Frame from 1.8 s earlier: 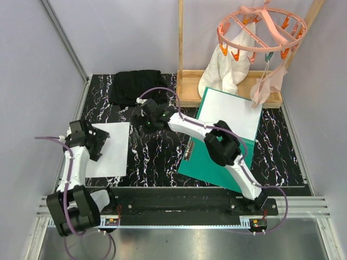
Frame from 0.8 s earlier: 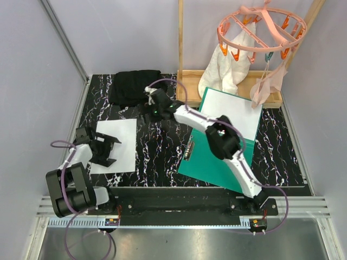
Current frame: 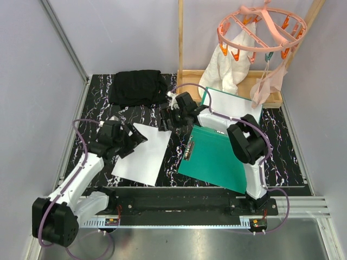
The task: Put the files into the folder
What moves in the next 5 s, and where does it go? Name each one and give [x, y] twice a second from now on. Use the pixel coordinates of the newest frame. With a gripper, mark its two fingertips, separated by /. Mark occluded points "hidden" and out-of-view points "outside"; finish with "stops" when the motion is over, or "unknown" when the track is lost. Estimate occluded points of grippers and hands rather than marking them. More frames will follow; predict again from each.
white paper sheet: [142, 154] [142, 154] [145, 154] [149, 153] [151, 154] [151, 154] [151, 154] [149, 154] [147, 154] [162, 147] [190, 142]
robot's left gripper: [134, 150]/[146, 139] [134, 163]/[146, 153] [135, 163]/[147, 151] [136, 162]/[147, 151] [136, 162]/[147, 151] [136, 161]/[148, 150] [137, 161]/[148, 151] [135, 163]/[147, 153] [136, 163]/[147, 153] [135, 158]/[148, 150] [156, 145]/[169, 142]
robot's right gripper: [160, 130]/[172, 127] [153, 133]/[164, 125] [150, 141]/[162, 134] [157, 134]/[170, 134] [168, 132]/[183, 133] [171, 137]/[186, 141] [169, 137]/[180, 139] [170, 136]/[176, 136] [172, 133]/[175, 134] [177, 134]/[177, 134] [238, 134]/[238, 134]

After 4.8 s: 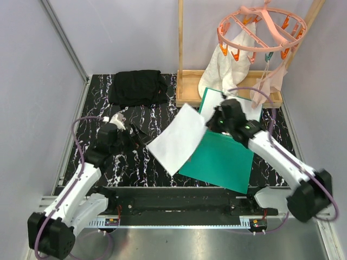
white paper sheet: [178, 139] [211, 148] [230, 153] [230, 153] [209, 156] [196, 158] [195, 161] [194, 164] stops
green folder with metal clips: [220, 140] [220, 140] [220, 140] [218, 140] [203, 141] [195, 142] stops
robot's left gripper: [140, 144]/[152, 138] [180, 134]/[193, 134] [188, 137]/[196, 138] [188, 138]/[191, 139] [171, 145]/[172, 145] [161, 148]/[163, 148] [157, 146]/[166, 145] [156, 143]/[166, 142] stops
robot's right gripper: [207, 125]/[207, 125] [251, 142]/[251, 142] [262, 141]/[262, 141] [255, 139]/[255, 139] [237, 146]/[237, 146] [226, 159]/[226, 159] [222, 165]/[222, 165] [218, 173]/[218, 173] [211, 175]/[211, 175] [216, 169]/[216, 169] [212, 170]/[212, 170]

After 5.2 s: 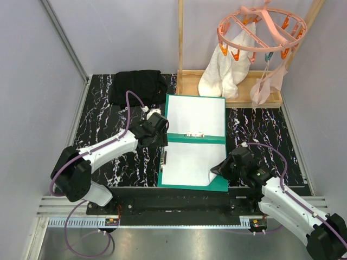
robot's left gripper: [155, 143]/[165, 142] [155, 143]/[165, 142] [151, 139]/[165, 138] [137, 148]/[152, 144] [134, 161]/[148, 156] [135, 162]/[149, 157] [135, 162]/[149, 157] [135, 161]/[149, 156] stops
robot's right gripper: [212, 170]/[212, 170] [211, 171]/[211, 171] [208, 149]/[223, 155] [178, 147]/[193, 145] [160, 147]/[166, 146] [160, 145]/[166, 144] [161, 147]/[166, 145] [162, 147]/[164, 146] [161, 146]/[163, 146] [159, 147]/[160, 147] [158, 154]/[159, 154]

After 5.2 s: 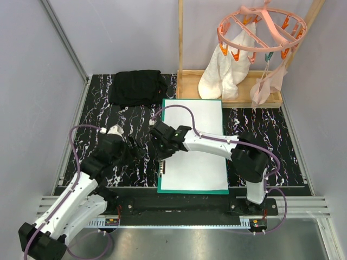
white paper sheet: [194, 168] [194, 168] [194, 168] [194, 168] [194, 168] [194, 168] [194, 168] [195, 168] [197, 167] [199, 166] [199, 162]
green folder with metal clips: [192, 146] [192, 146] [192, 146] [192, 146] [192, 146] [192, 146] [192, 146] [194, 146] [195, 145] [196, 144] [194, 139]
robot's left gripper: [131, 158]/[145, 152] [145, 154]/[156, 147] [160, 151]/[166, 147] [158, 153]/[165, 149] [158, 154]/[164, 150] [157, 154]/[164, 149] [157, 153]/[163, 149] [157, 153]/[164, 150] [163, 156]/[167, 154] [166, 157]/[166, 157] [167, 157]/[167, 157]
robot's right gripper: [157, 159]/[159, 159] [158, 164]/[162, 163] [159, 162]/[168, 162] [157, 158]/[161, 162] [155, 159]/[158, 164] [155, 161]/[158, 165] [155, 164]/[157, 166] [157, 166]/[157, 166] [159, 170]/[159, 170] [163, 171]/[163, 171] [170, 172]/[170, 172]

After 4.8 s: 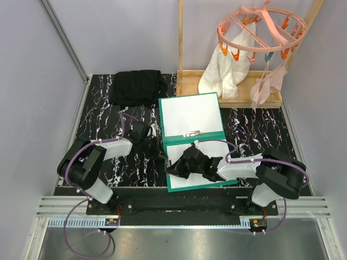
white paper sheet: [201, 164] [198, 159] [199, 150] [198, 146] [198, 144] [198, 144] [197, 145] [192, 151] [193, 152] [194, 152] [199, 153]
green folder with metal clips: [196, 141] [191, 137] [186, 131] [183, 127] [181, 124] [181, 125] [181, 127] [178, 131] [180, 132] [182, 132] [192, 139]
robot's left gripper: [167, 157]/[167, 157] [167, 157]/[167, 157] [168, 156]/[168, 156] [168, 154]/[168, 154] [166, 153]/[166, 153] [167, 153]/[167, 153] [156, 153]/[163, 152] [132, 141]/[146, 133] [140, 131]/[150, 123] [151, 121]/[153, 120] [165, 138]/[171, 139]
robot's right gripper: [167, 171]/[167, 171] [172, 173]/[172, 173] [178, 172]/[178, 172] [180, 169]/[180, 169] [179, 169]/[179, 169] [179, 169]/[179, 169] [178, 169]/[183, 171] [183, 153]/[194, 156] [193, 152]/[204, 154] [195, 151]/[206, 152] [214, 141]/[226, 146]

